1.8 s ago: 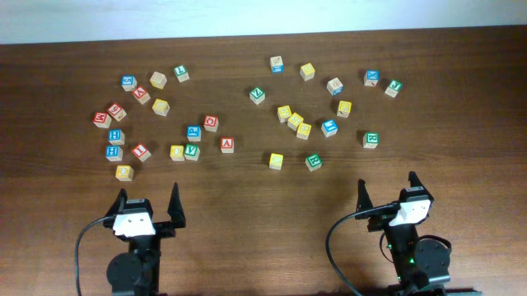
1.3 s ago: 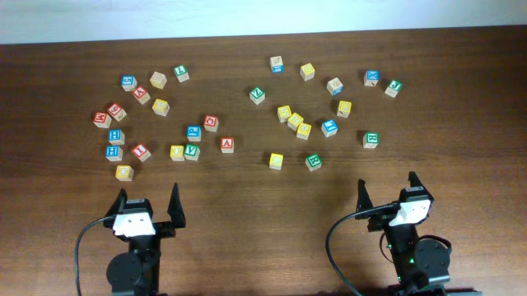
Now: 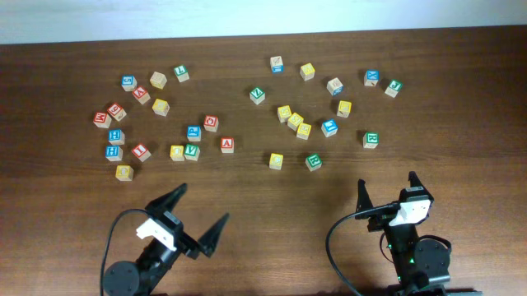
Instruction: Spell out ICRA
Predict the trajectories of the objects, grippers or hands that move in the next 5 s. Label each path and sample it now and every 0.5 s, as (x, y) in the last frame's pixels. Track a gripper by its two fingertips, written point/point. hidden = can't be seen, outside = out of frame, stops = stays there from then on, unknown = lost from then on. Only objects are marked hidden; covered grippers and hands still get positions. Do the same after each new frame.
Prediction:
robot's left gripper: (183, 184)/(220, 208) (145, 187)/(203, 231) (180, 120)/(215, 159) (161, 140)/(208, 152) (208, 151)/(246, 160) (177, 141)/(219, 147) (144, 131)/(186, 123) (122, 154)/(155, 129) (124, 154)/(153, 131) (138, 154)/(154, 141) (136, 155)/(155, 141)

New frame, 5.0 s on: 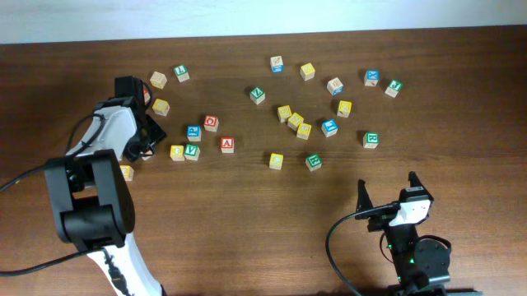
red letter I block: (144, 152) (143, 151) (142, 150) (149, 132) (199, 146) hidden hidden hidden hidden hidden (235, 197)
robot's left gripper: (136, 155)/(155, 141) (137, 159)/(152, 148) (143, 160)/(149, 156) (143, 131)/(151, 126) (189, 139)/(200, 138) (224, 192)/(233, 191) (229, 190)/(238, 189) (221, 193)/(230, 192) (228, 199)/(238, 198) (222, 200)/(244, 198) (221, 151)/(246, 149)

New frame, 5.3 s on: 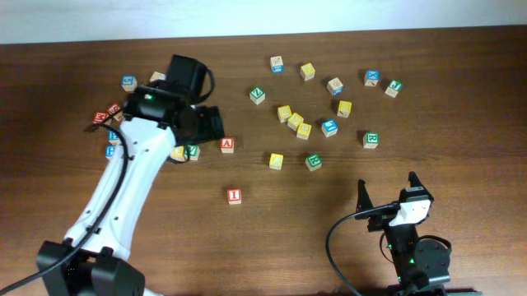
robot's left gripper: (171, 139)/(214, 130) (132, 148)/(173, 131) (132, 149)/(173, 132) (135, 151)/(175, 134) (186, 146)/(223, 145) (217, 156)/(252, 164) (257, 143)/(289, 150) (261, 157)/(285, 159) (266, 158)/(280, 159) (268, 159)/(278, 160) (267, 169)/(274, 170)

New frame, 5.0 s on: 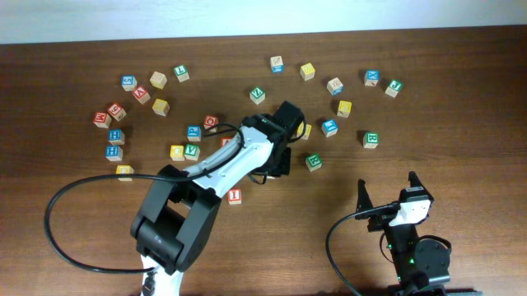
yellow letter C block: (273, 171) (269, 168) (259, 183) hidden hidden hidden hidden (254, 195) stops
robot's left gripper: (265, 169)/(273, 169) (260, 163)/(269, 164) (255, 182)/(263, 181) (246, 196)/(255, 195) (248, 194)/(256, 194) (247, 195)/(256, 194) (245, 195)/(258, 194) (243, 194)/(258, 193) (244, 156)/(261, 155) (137, 164)/(181, 144) (146, 194)/(189, 175)

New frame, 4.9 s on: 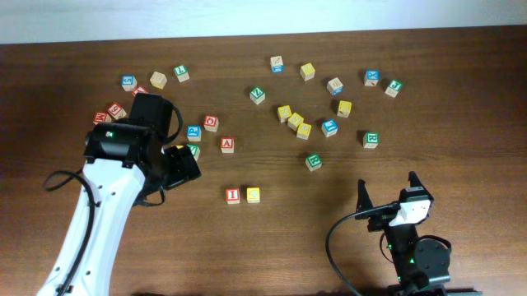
robot's left gripper: (146, 193)/(189, 174) (148, 189)/(190, 170) (146, 186)/(189, 167) (142, 175)/(183, 154) (108, 187)/(144, 158) (137, 168)/(176, 151) (113, 184)/(149, 157) (177, 171)/(212, 165) (160, 161)/(200, 154) (117, 186)/(150, 154) (121, 193)/(153, 160)
robot's right gripper: (360, 181)/(402, 175) (360, 181)/(402, 175) (360, 181)/(402, 175) (360, 181)/(402, 175) (360, 181)/(402, 175) (360, 181)/(402, 175) (360, 181)/(402, 175) (360, 181)/(402, 175) (360, 181)/(402, 175) (360, 181)/(402, 175) (345, 187)/(380, 174)

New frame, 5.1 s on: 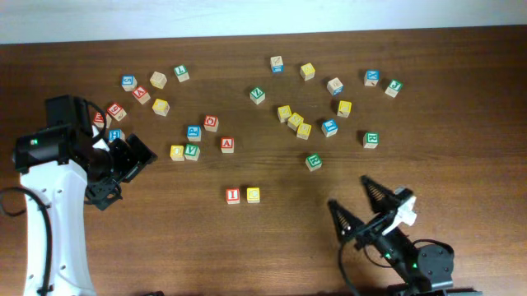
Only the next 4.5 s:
robot's right gripper: (331, 201)/(358, 182) (342, 211)/(358, 179) (349, 186)/(383, 151) (317, 147)/(347, 124) (236, 161)/(265, 141) (224, 171)/(250, 153) (230, 157)/(265, 151) (271, 129)/(312, 130) (290, 134)/(330, 138) (351, 136)/(390, 150)

